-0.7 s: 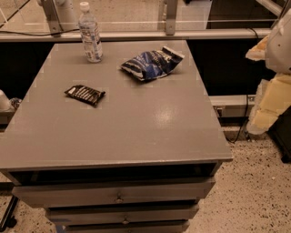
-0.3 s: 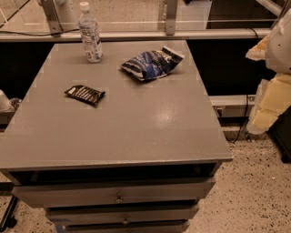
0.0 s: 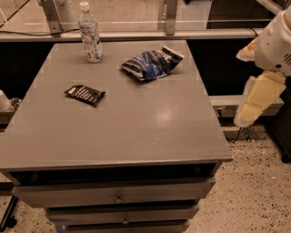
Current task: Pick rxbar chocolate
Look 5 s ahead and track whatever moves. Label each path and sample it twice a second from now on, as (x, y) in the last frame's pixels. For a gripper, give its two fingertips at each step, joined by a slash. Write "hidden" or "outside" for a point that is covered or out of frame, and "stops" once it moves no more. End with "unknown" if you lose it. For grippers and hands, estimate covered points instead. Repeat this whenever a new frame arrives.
black rxbar chocolate bar: (85, 95) (85, 95) (85, 95) (85, 95) (85, 95) (85, 95) (85, 95) (85, 95) (85, 94) (86, 94) (83, 87)
robot gripper: (241, 124)/(238, 56) (198, 112)/(201, 55) (157, 107)/(163, 54) (150, 108)/(157, 55) (124, 114)/(132, 63) (93, 119)/(102, 71) (80, 111)/(91, 66) (79, 104)/(87, 77) (80, 101)/(85, 84) (82, 101)/(85, 88) (80, 91)/(83, 80)

